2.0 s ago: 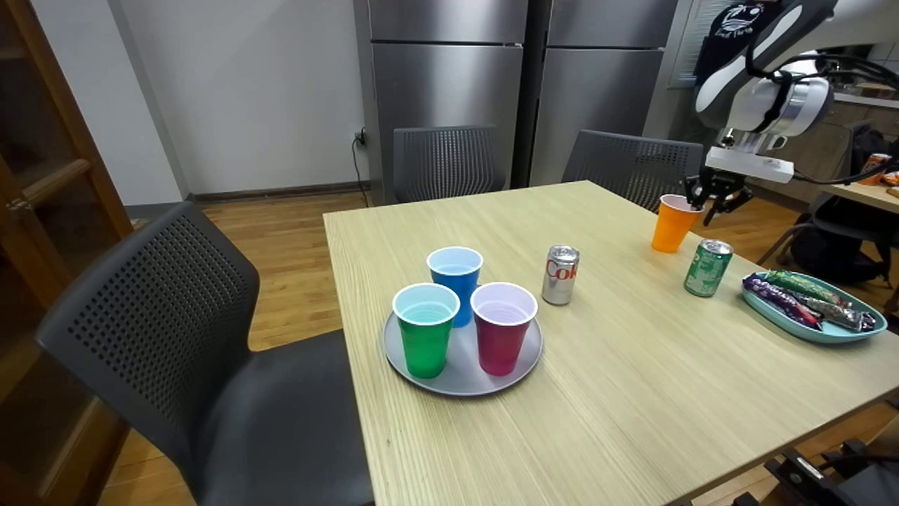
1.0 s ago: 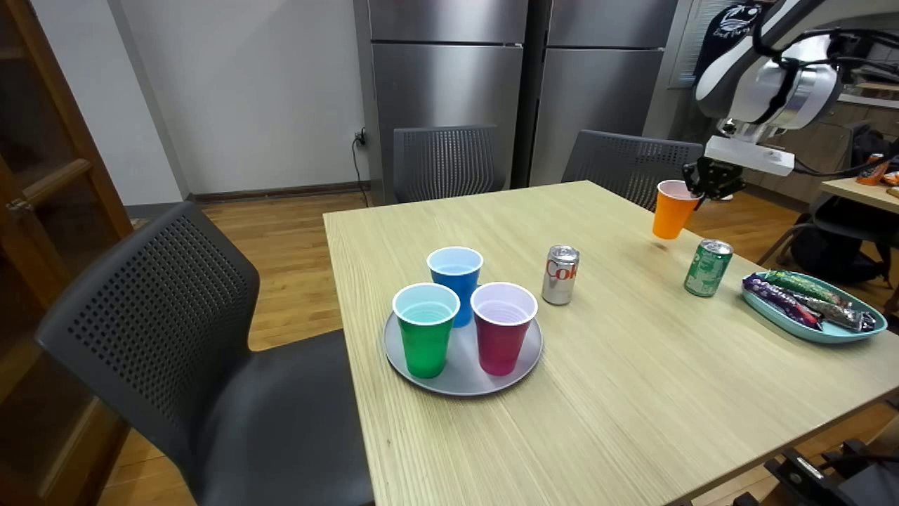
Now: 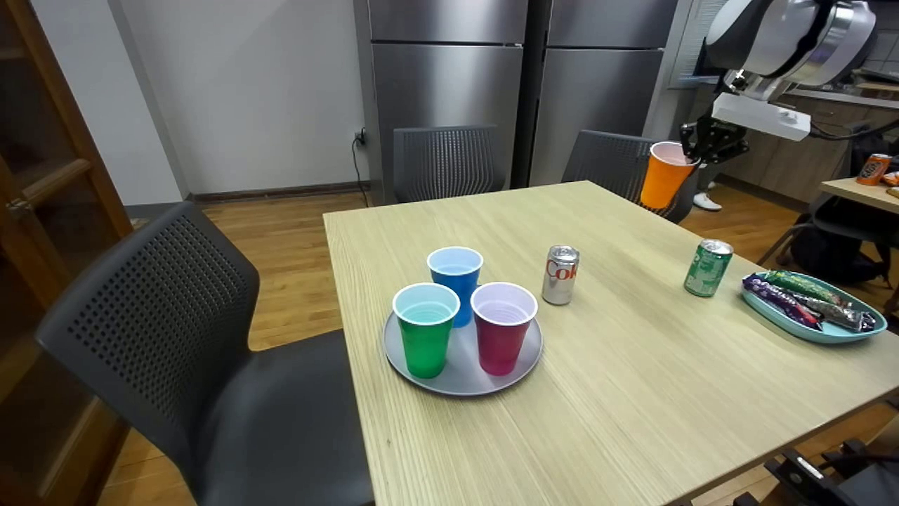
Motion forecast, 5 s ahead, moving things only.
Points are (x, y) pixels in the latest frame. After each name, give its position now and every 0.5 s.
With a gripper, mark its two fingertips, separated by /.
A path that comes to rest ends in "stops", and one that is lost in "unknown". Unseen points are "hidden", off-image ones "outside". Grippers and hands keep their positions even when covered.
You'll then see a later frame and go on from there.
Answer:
orange plastic cup: (666, 174) (655, 171) (634, 170) (613, 175) (593, 179) (580, 189) (570, 203) (558, 218) (545, 233) (533, 247) (521, 260)
gripper: (687, 174)/(686, 174) (679, 171)/(677, 171) (655, 170)/(654, 169) (627, 175)/(626, 175) (613, 178)/(612, 178) (601, 186)/(599, 186) (592, 198)/(590, 198) (585, 218)/(584, 218) (568, 229)/(567, 229) (550, 243)/(549, 243) (539, 256)/(538, 256)

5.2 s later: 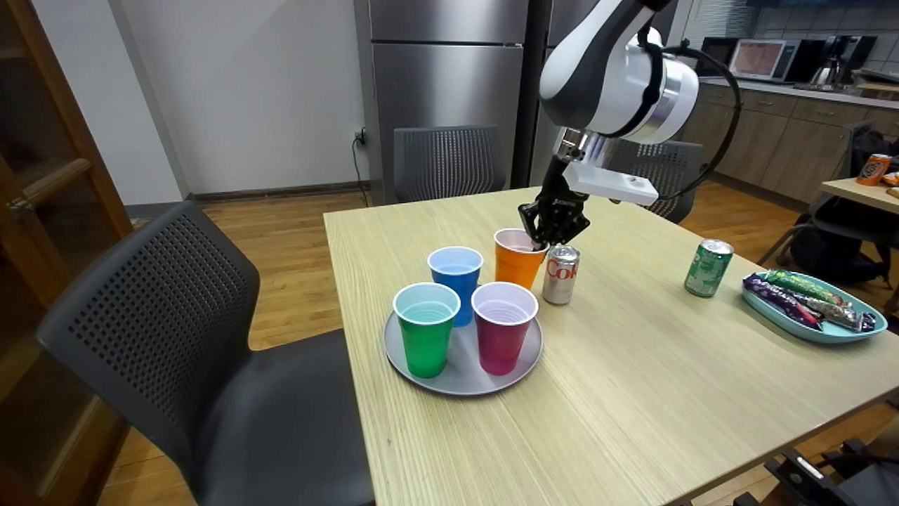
orange plastic cup: (517, 266) (512, 274) (511, 280) stops
gripper: (537, 261)/(536, 261) (531, 269)/(530, 269) (530, 275)/(529, 275) (533, 280)/(524, 280) (541, 271)/(509, 270) (566, 239)/(526, 242) (611, 206)/(572, 214) stops

